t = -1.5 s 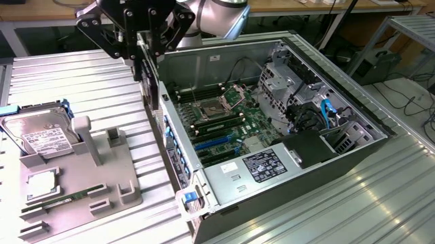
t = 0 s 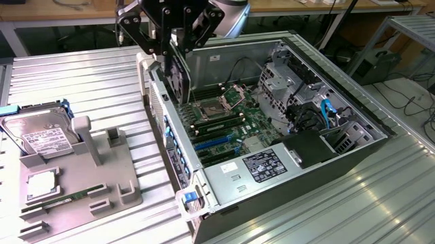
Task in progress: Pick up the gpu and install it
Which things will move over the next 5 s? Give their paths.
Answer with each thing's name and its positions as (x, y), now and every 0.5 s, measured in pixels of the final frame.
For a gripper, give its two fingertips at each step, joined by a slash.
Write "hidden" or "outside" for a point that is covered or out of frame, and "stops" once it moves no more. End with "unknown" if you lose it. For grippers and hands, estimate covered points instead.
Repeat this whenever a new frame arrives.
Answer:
graphics card with black fan: (175, 70) (182, 69) (188, 68) (194, 67) (201, 66) (208, 65) (215, 64) (221, 63) (227, 62) (232, 61) (237, 60)
gripper: (179, 70)/(168, 72) (185, 69)/(174, 71) (190, 68)/(179, 70) (196, 68)/(185, 69) (201, 67)/(191, 68) (208, 66)/(198, 67) (215, 65)/(205, 66) (220, 64)/(211, 65) (226, 63)/(217, 64) (232, 62)/(222, 64) (237, 61)/(228, 63)

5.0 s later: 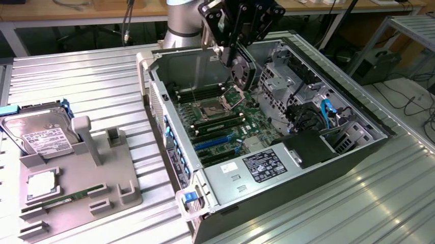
graphics card with black fan: (237, 60) (240, 59) (243, 59) (248, 58) (253, 57) (260, 56) (265, 55) (268, 54) (271, 54) (274, 53) (275, 53)
gripper: (237, 61)/(228, 63) (243, 60)/(234, 62) (244, 60)/(236, 62) (248, 60)/(239, 61) (253, 59)/(245, 60) (260, 58)/(252, 59) (267, 57)/(259, 58) (273, 56)/(265, 57) (277, 55)/(270, 56) stops

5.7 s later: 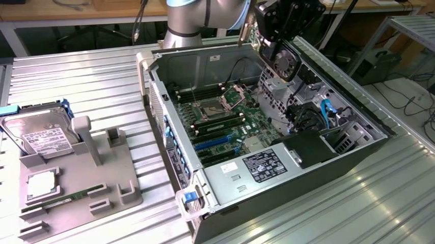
graphics card with black fan: (274, 53) (273, 53) (272, 52) (271, 51) (270, 51) (269, 50) (268, 49) (267, 49) stops

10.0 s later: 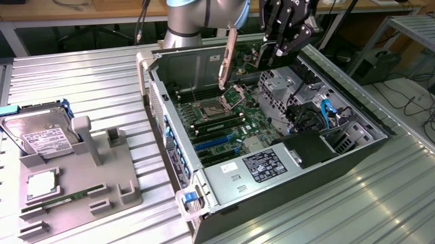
graphics card with black fan: (261, 56) (258, 60) (256, 63) (254, 66) (253, 67) (251, 69) (250, 69) (248, 70) (246, 71) (244, 71) (241, 70)
gripper: (266, 59)/(272, 64) (264, 62)/(269, 68) (262, 65)/(267, 71) (260, 67)/(265, 73) (259, 69)/(264, 74) (258, 70)/(263, 76) (257, 72)/(262, 77) (256, 72)/(261, 78) (253, 73)/(257, 78) (250, 72)/(255, 78) (247, 70)/(252, 76)

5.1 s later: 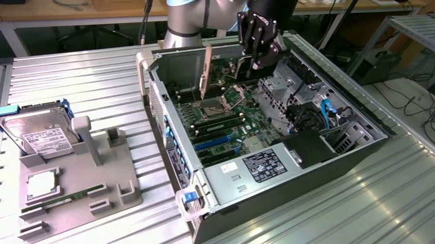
graphics card with black fan: (241, 70) (238, 71) (236, 71) (234, 72) (232, 73) (231, 76) (229, 79) (228, 82) (227, 84) (226, 86) (225, 88)
gripper: (246, 70)/(251, 75) (243, 67)/(247, 72) (242, 69)/(246, 75) (240, 71)/(244, 77) (238, 73)/(242, 78) (237, 76)/(241, 81) (236, 79)/(239, 85) (235, 81)/(239, 86) (234, 83)/(238, 88) (234, 85)/(237, 90) (233, 87)/(236, 92)

